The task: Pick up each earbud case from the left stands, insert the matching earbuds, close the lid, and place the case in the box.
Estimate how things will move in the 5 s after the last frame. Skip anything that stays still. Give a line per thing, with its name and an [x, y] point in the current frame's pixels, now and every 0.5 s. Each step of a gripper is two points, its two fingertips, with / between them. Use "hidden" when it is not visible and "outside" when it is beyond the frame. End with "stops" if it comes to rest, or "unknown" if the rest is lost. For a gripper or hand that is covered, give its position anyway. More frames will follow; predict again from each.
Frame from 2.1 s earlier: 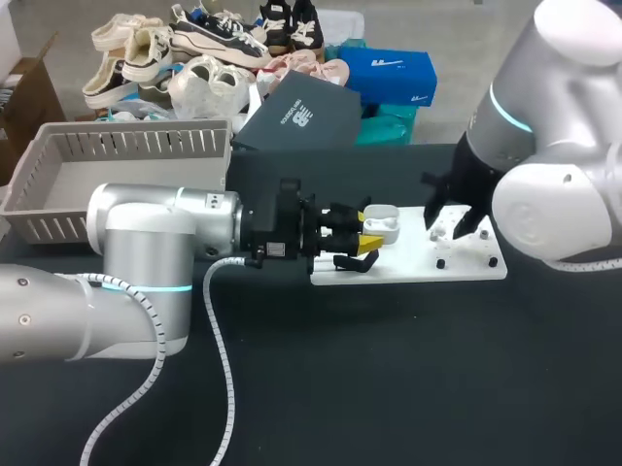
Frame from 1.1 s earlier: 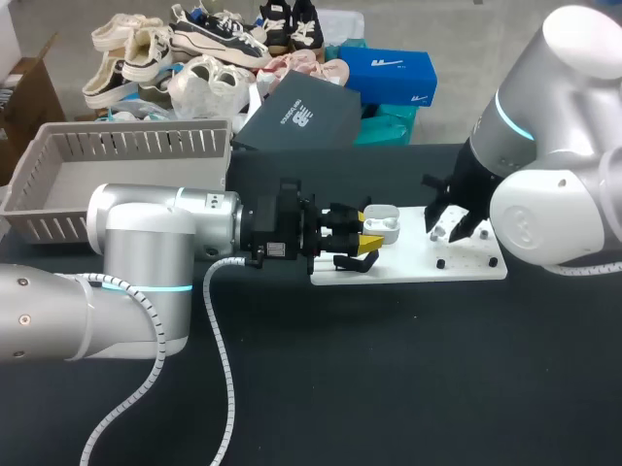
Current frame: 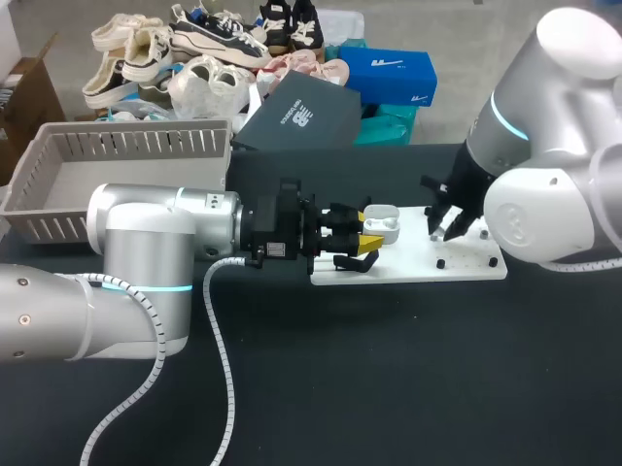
white earbud: [439, 234] [439, 234] [449, 218] [457, 203] [443, 197] [414, 197] [394, 197] [386, 201] [380, 210] stops
robot's right gripper: [435, 233]/[446, 237] [437, 232]/[445, 236] [443, 219]/[451, 223] [456, 199]/[466, 202] [440, 203]/[451, 202] [404, 202]/[414, 201] [389, 200]/[399, 199] [379, 200]/[389, 199] [375, 211]/[385, 210] stops

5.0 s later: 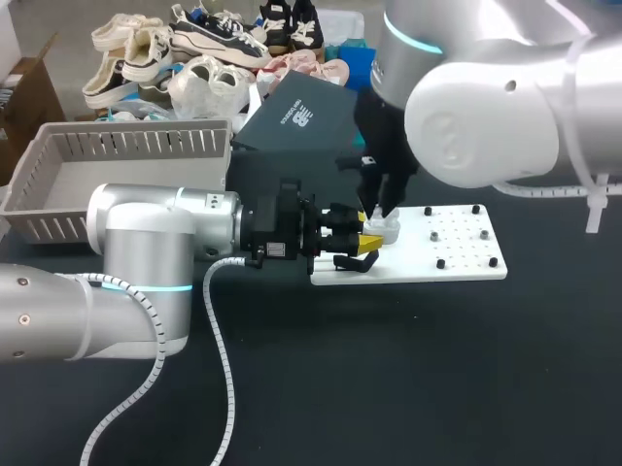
robot's right gripper: [372, 215]/[382, 213] [372, 214]/[382, 213] [373, 212]/[383, 211] [372, 216]/[382, 214] [371, 217]/[381, 216] [370, 219]/[381, 218] [356, 215]/[391, 210] [379, 210]/[423, 205] [391, 221]/[441, 216] [391, 224]/[441, 219] [385, 213]/[437, 211]

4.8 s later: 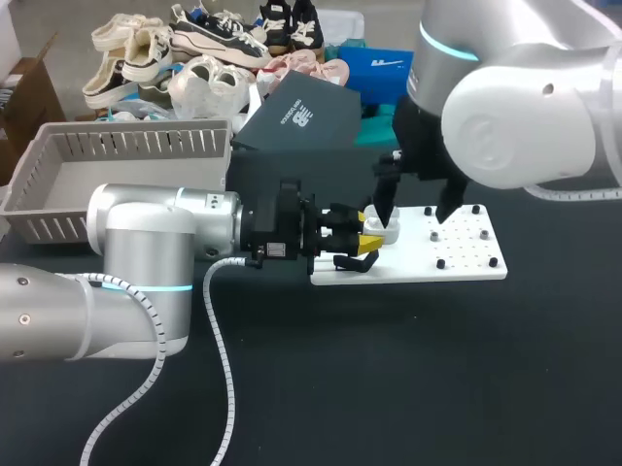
white earbud case: [381, 225] [381, 225] [381, 225] [382, 226] [381, 229] [313, 208] [244, 186] [200, 174] [173, 168] [176, 178] [188, 191]
robot's left gripper: [381, 228]/[382, 241] [381, 228]/[382, 241] [381, 228]/[382, 241] [381, 228]/[382, 241] [381, 228]/[382, 241] [330, 198]/[331, 211] [245, 184]/[249, 196] [189, 168]/[197, 178] [161, 174]/[171, 181] [167, 165]/[177, 170] [174, 159]/[189, 167]
robot's right gripper: [389, 224]/[439, 219] [388, 184]/[448, 193] [387, 196]/[446, 205] [393, 207]/[453, 210] [401, 196]/[460, 202] [435, 206]/[492, 211] stops

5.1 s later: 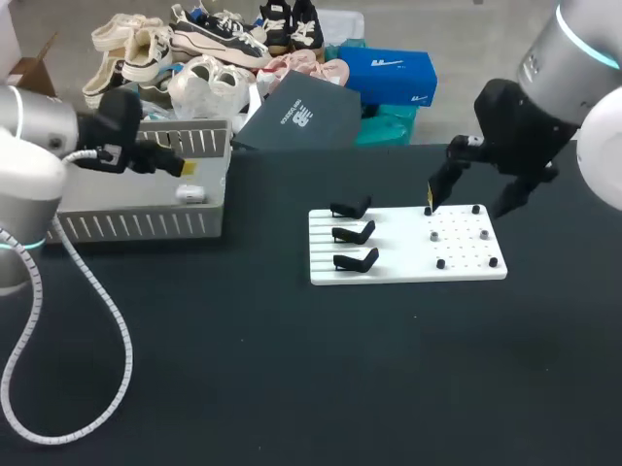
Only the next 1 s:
robot's left gripper: [173, 157]/[192, 169] [223, 141]/[237, 169] [256, 180]/[256, 209]

